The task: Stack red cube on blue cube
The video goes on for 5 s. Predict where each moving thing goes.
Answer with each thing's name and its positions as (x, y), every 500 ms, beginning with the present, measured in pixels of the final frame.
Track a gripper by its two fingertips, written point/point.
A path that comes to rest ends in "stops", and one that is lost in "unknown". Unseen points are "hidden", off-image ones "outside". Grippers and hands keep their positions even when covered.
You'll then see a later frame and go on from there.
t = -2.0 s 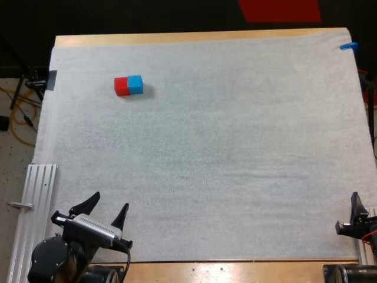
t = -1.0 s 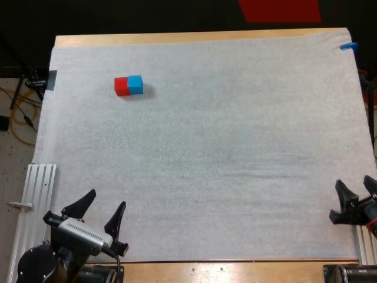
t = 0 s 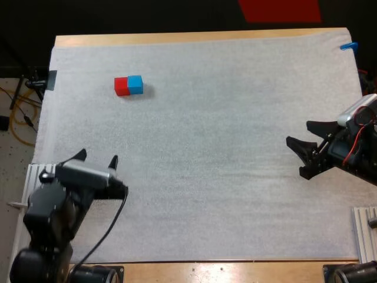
red cube: (122, 86) (122, 86) (122, 86) (122, 86) (122, 86) (122, 86) (122, 86) (127, 86) (140, 86) (163, 89) (192, 96)
blue cube: (135, 85) (135, 85) (135, 85) (135, 85) (135, 85) (135, 85) (135, 85) (141, 85) (155, 86) (177, 91) (207, 97)
robot's left gripper: (87, 153)/(115, 156) (54, 103)/(77, 98) (87, 82)/(101, 81) (99, 81)/(99, 81) (104, 74)/(104, 74) (108, 81)/(108, 81) (113, 77)/(113, 77) (117, 75)/(117, 75) (128, 76)/(128, 76) (154, 72)/(154, 72) (179, 87)/(179, 87)

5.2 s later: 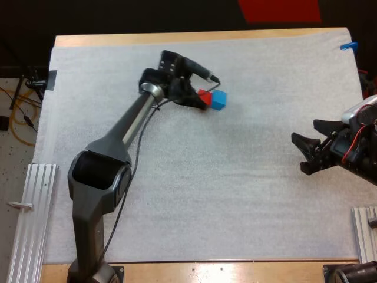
red cube: (204, 98) (216, 105) stops
blue cube: (219, 100) (230, 104) stops
robot's left gripper: (198, 92)/(198, 92) (215, 84)/(215, 84) (195, 67)/(195, 67) (159, 117)/(159, 117) (127, 173)/(127, 173) (117, 178)/(127, 184) (113, 175)/(131, 187) stops
robot's right gripper: (294, 139)/(314, 119) (294, 139)/(314, 119) (294, 137)/(314, 117) (294, 137)/(314, 117) (294, 139)/(315, 117) (298, 131)/(321, 105) (287, 98)/(307, 65) (283, 75)/(305, 41) (252, 88)/(263, 54) (231, 94)/(232, 62) (220, 98)/(216, 68)

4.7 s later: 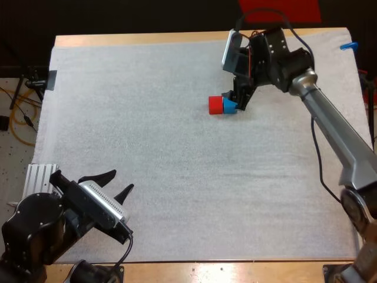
red cube: (216, 105) (216, 105) (216, 105) (216, 105) (214, 104) (207, 99) (208, 103) hidden hidden hidden hidden
robot's right gripper: (228, 92)/(227, 60) (217, 107)/(211, 78) (215, 110)/(210, 84) (215, 116)/(210, 89) (211, 104)/(208, 89) (200, 104)/(200, 88) (201, 102)/(200, 85) (221, 102)/(223, 85) (231, 91)/(240, 76) (225, 97)/(234, 84) (222, 99)/(231, 85)

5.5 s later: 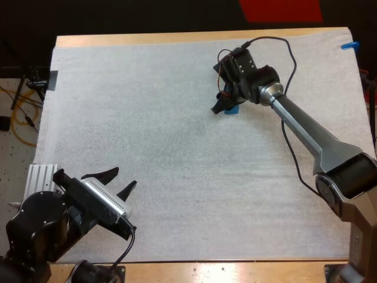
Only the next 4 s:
robot's left gripper: (115, 173)/(133, 184) (115, 173)/(133, 184) (111, 141)/(130, 149) (82, 103)/(101, 105) (75, 129)/(95, 132) (77, 199)/(98, 202) (85, 216)/(104, 219) (92, 200)/(110, 203) (92, 199)/(110, 201)
robot's right gripper: (222, 99)/(232, 83) (222, 91)/(234, 74) (236, 67)/(253, 51) (300, 77)/(324, 65) (357, 112)/outside (365, 167)/outside (358, 201)/outside (345, 197)/(374, 189) (344, 197)/(372, 188)

